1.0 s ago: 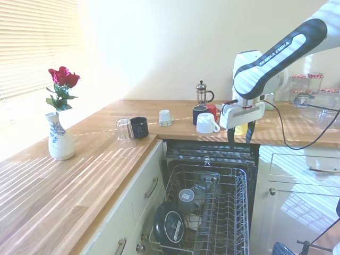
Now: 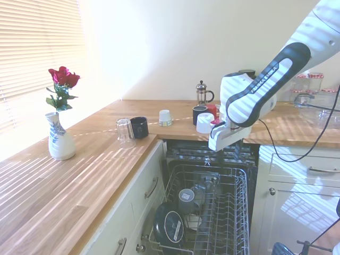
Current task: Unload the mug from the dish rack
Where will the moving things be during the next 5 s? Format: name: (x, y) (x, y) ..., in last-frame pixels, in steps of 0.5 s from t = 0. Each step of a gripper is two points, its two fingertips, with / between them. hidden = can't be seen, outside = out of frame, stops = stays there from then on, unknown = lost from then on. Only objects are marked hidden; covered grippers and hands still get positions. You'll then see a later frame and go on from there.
gray mug: (188, 201) (188, 201) (188, 201) (188, 201) (188, 201) (188, 201) (188, 202) (189, 202) (189, 200) (190, 197) (192, 194)
gripper: (236, 159)/(222, 166) (227, 176)/(215, 186) (218, 188)/(207, 198) (209, 192)/(199, 203) (204, 197)/(195, 209) (200, 201)/(192, 213) (198, 203)/(191, 214) (196, 206)/(192, 212) (195, 206)/(194, 208) (195, 203)/(195, 203) (198, 196)/(198, 197)

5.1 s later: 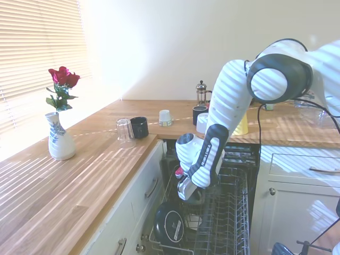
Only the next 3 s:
gray mug: (192, 194) (191, 187) (200, 150) (199, 132) (190, 127) (190, 123) (191, 121)
gripper: (199, 197)/(198, 197) (199, 189)/(199, 189) (210, 153)/(210, 153) (207, 128)/(207, 128) (197, 133)/(197, 133) (199, 130)/(199, 130) (199, 124)/(199, 125)

